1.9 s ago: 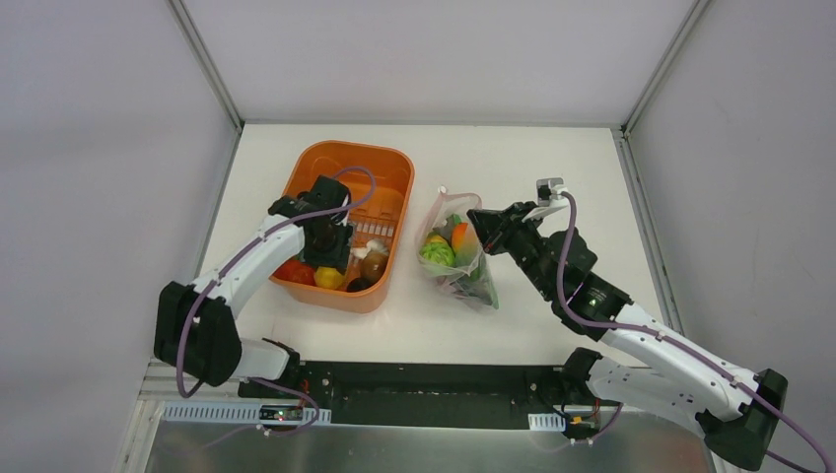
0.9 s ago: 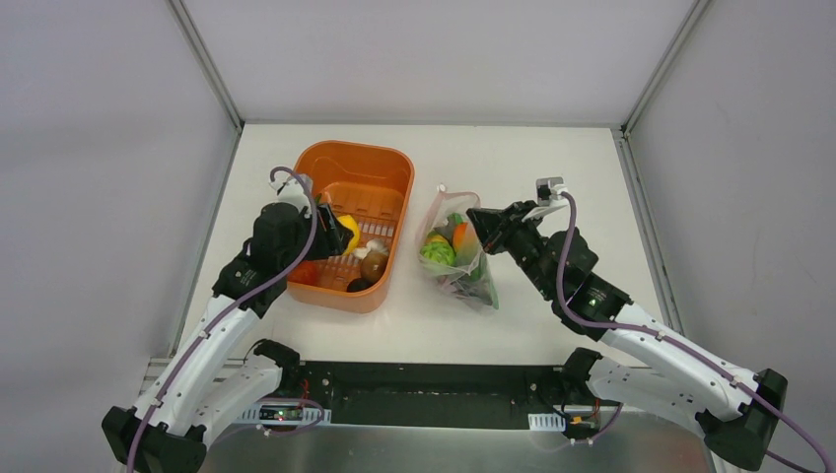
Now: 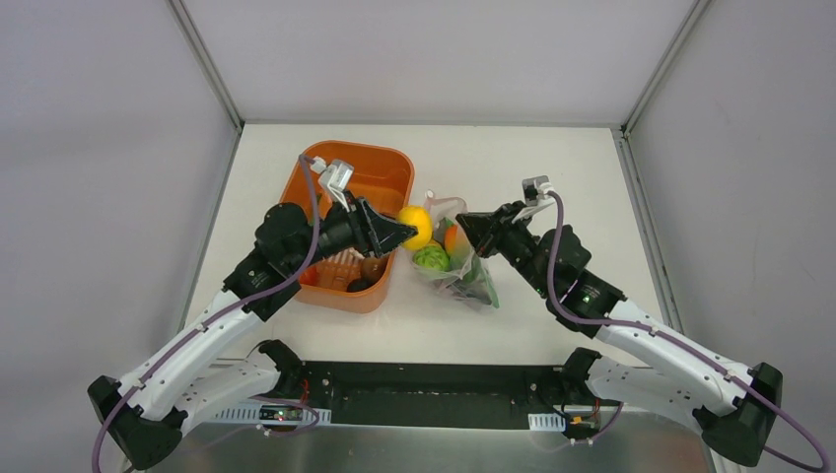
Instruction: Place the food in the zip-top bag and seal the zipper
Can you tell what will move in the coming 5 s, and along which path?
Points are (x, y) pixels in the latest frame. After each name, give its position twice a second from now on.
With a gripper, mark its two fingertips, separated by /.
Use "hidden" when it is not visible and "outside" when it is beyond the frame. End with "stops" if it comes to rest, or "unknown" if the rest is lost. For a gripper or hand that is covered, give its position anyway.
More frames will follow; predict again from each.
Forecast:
yellow lemon: (414, 227) (424, 233) (421, 239) (417, 240) (415, 241) (435, 236) (468, 226) (463, 238) (460, 246) stops
clear zip-top bag with toy vegetables: (453, 252) (450, 254) (446, 256) (442, 257) (440, 258) (454, 253) (475, 244) stops
robot's left gripper: (405, 222)/(416, 227) (431, 229)/(443, 237) (413, 216)/(442, 236) (345, 216)/(383, 227) (289, 235)/(333, 230) (281, 240)/(324, 233) (295, 244)/(338, 242) (307, 264)/(346, 265) (320, 277)/(354, 280) (342, 268)/(344, 268) (313, 250)/(348, 247)
robot's right gripper: (458, 214)/(459, 214) (456, 216)/(458, 216) (475, 207)/(476, 207) (433, 202)/(455, 198) (389, 206)/(421, 199) (419, 205)/(419, 205) (490, 196)/(490, 196) (475, 211)/(475, 211) stops

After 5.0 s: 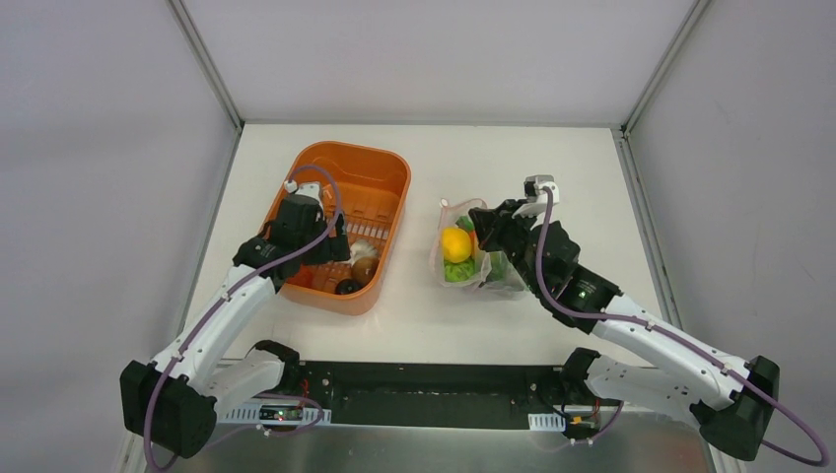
white mushroom: (359, 252) (356, 252) (353, 252) (353, 252) (353, 253) (348, 262) (344, 254) (347, 241) (391, 230) (451, 238) (458, 241)
robot's left gripper: (313, 250)/(348, 247) (291, 240)/(328, 229) (297, 241)/(333, 232) (303, 241)/(335, 233) (343, 239)/(368, 233) (357, 252)/(359, 252) (350, 242)/(351, 242) (349, 223)/(350, 223) (394, 211)/(394, 211) (462, 215)/(463, 216) (470, 220)/(471, 220)
robot's right gripper: (472, 209)/(472, 209) (473, 213)/(473, 213) (489, 209)/(489, 209) (495, 207)/(495, 207) (483, 205)/(483, 205) (476, 207)/(476, 207) (472, 208)/(472, 208) (476, 209)/(476, 209) (478, 201)/(478, 201) (472, 209)/(472, 209) (480, 212)/(480, 212)

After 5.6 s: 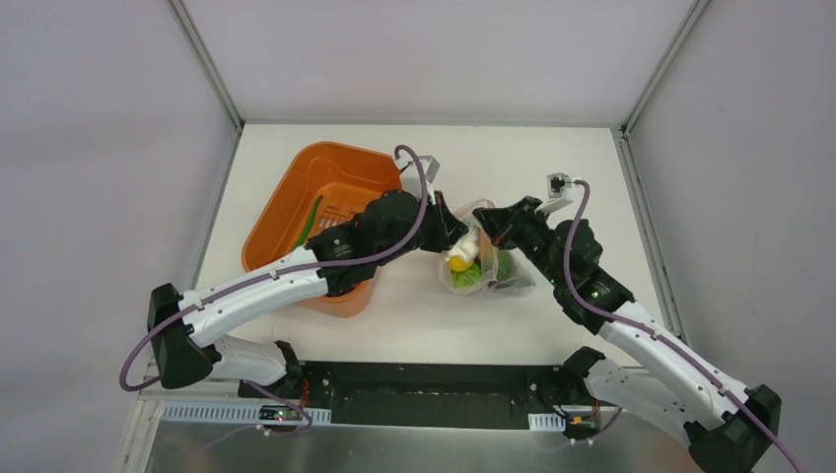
yellow lemon: (460, 256) (463, 256) (467, 255) (466, 257) (464, 260) (457, 258) (448, 263) (434, 272) (439, 280) stops
white mushroom: (465, 244) (473, 255) (481, 267) (482, 271) (480, 274) (465, 278) (433, 289) (398, 280) (403, 288) stops
clear zip-top bag with toy vegetables: (481, 251) (484, 251) (487, 252) (487, 254) (485, 255) (471, 258) (445, 264) (427, 269) (427, 275) stops
robot's left gripper: (467, 227)/(468, 227) (467, 233)/(491, 236) (438, 217)/(472, 233) (430, 236)/(460, 251) (453, 251)/(464, 258) (447, 242)/(447, 242) (455, 212)/(455, 212) (442, 235)/(442, 235) (451, 247)/(451, 247) stops
robot's right gripper: (475, 210)/(475, 210) (480, 212)/(480, 212) (492, 211)/(492, 211) (489, 215)/(489, 215) (486, 216)/(486, 216) (472, 234)/(472, 234) (469, 269)/(474, 252) (479, 266)/(491, 244) (458, 276)/(472, 250) (458, 272)/(466, 247) (458, 257)/(459, 256)

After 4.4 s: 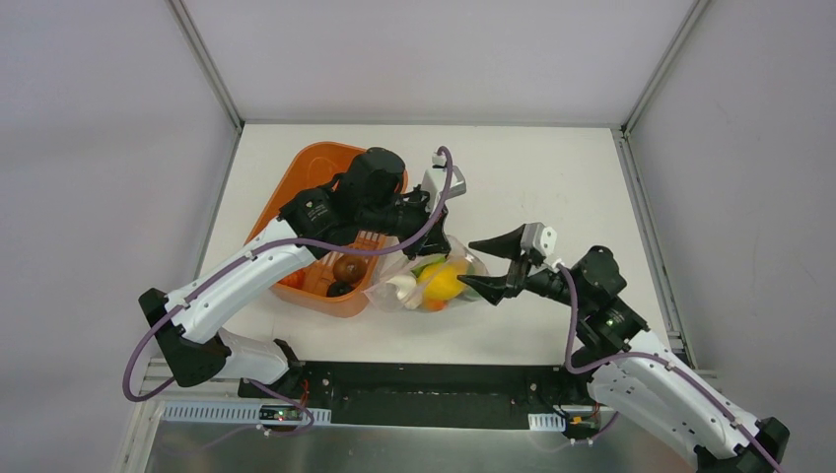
yellow lemon: (441, 281) (441, 281) (446, 266) (450, 260) (447, 262) (437, 272) stops
white mushroom: (405, 289) (405, 289) (413, 270) (412, 258) (414, 260) (406, 263) (404, 263) (410, 258) stops
clear zip-top bag with toy vegetables: (428, 276) (431, 276) (441, 264) (448, 258) (448, 260) (431, 271) (427, 278) (427, 281) (427, 283) (428, 287) (428, 290)
robot's left gripper: (452, 248)/(452, 248) (451, 252)/(451, 252) (410, 218)/(435, 253) (391, 232)/(411, 273) (398, 248)/(399, 252) (395, 247)/(396, 247) (397, 253)/(397, 253) (376, 226)/(395, 265) (402, 201)/(419, 249) (458, 209)/(463, 259) (491, 248)/(487, 274)
robot's right gripper: (457, 274)/(468, 245) (457, 260)/(459, 256) (472, 244)/(472, 244) (477, 241)/(477, 241) (477, 241)/(477, 241) (478, 245)/(483, 240) (476, 248)/(477, 247) (477, 250)/(477, 250) (477, 256)/(477, 256) (475, 264)/(475, 264) (472, 267)/(472, 267)

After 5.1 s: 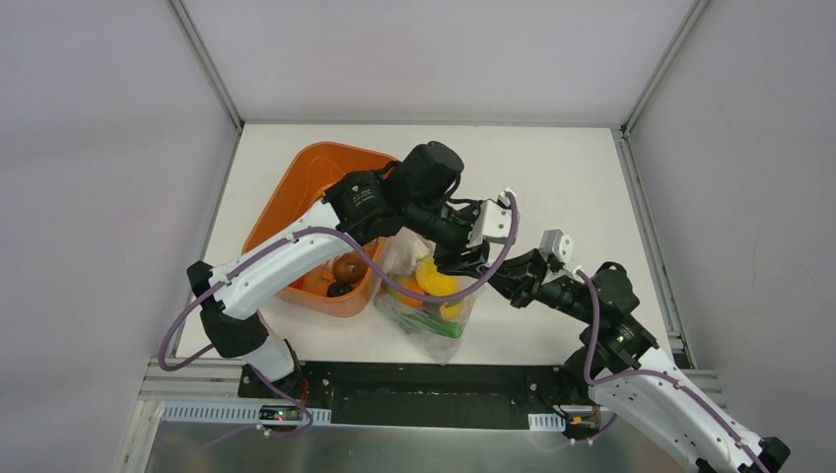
yellow lemon: (436, 276) (437, 276) (438, 276) (439, 277) (441, 276) (441, 277) (439, 278) (440, 280) (447, 285) (458, 290) (457, 288)
white mushroom: (409, 252) (409, 252) (410, 252) (410, 252) (411, 252) (410, 253) (409, 253) (410, 255) (414, 265) (423, 281) (423, 281)
clear zip-top bag with toy vegetables: (428, 290) (429, 290) (429, 291) (430, 291) (430, 293) (430, 295) (428, 295) (428, 297) (440, 298) (457, 299) (457, 298)
robot's left gripper: (491, 252)/(487, 275) (492, 259)/(490, 271) (494, 265)/(494, 270) (494, 264)/(494, 265) (486, 263)/(486, 263) (480, 262)/(480, 262) (479, 266)/(479, 267) (482, 266)/(482, 267) (474, 258)/(474, 259) (467, 257)/(467, 258) (450, 262)/(450, 263)

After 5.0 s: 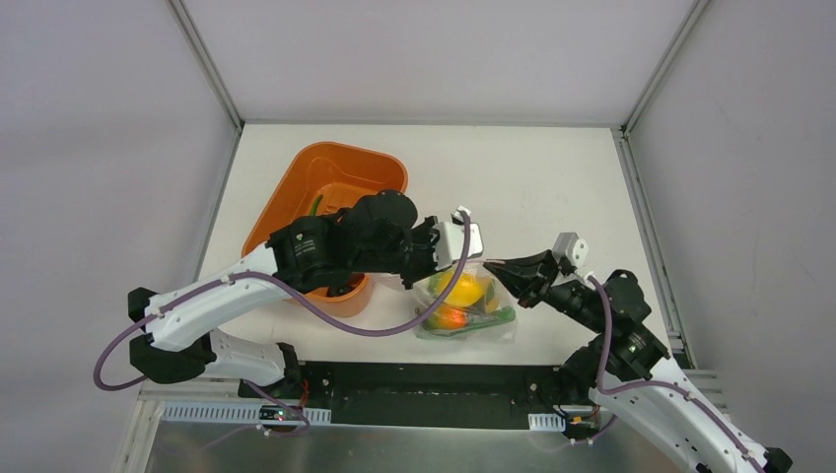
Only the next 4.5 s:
yellow lemon: (457, 287) (455, 292) (458, 294) (459, 294) (460, 287) (462, 280) (462, 273) (462, 268) (460, 276) (454, 287)
clear zip-top bag with toy vegetables: (457, 298) (453, 298) (454, 300) (455, 300) (456, 294) (458, 287) (457, 282) (453, 279) (451, 284) (447, 291)
robot's left gripper: (450, 261)/(450, 262) (452, 265)/(452, 266) (456, 268)/(456, 269) (455, 270)/(455, 271) (452, 266)/(452, 267) (427, 258)/(427, 259) (422, 245)/(422, 246) (428, 256)/(428, 256) (438, 266)/(438, 266) (426, 261)/(426, 261)
robot's right gripper: (485, 260)/(485, 260) (472, 272)/(484, 245) (468, 284)/(473, 254) (460, 270)/(460, 266) (464, 264)/(464, 264) (474, 247)/(474, 247) (479, 233)/(479, 233) (466, 261)/(483, 232) (453, 259)/(464, 223) (485, 248)/(506, 210)

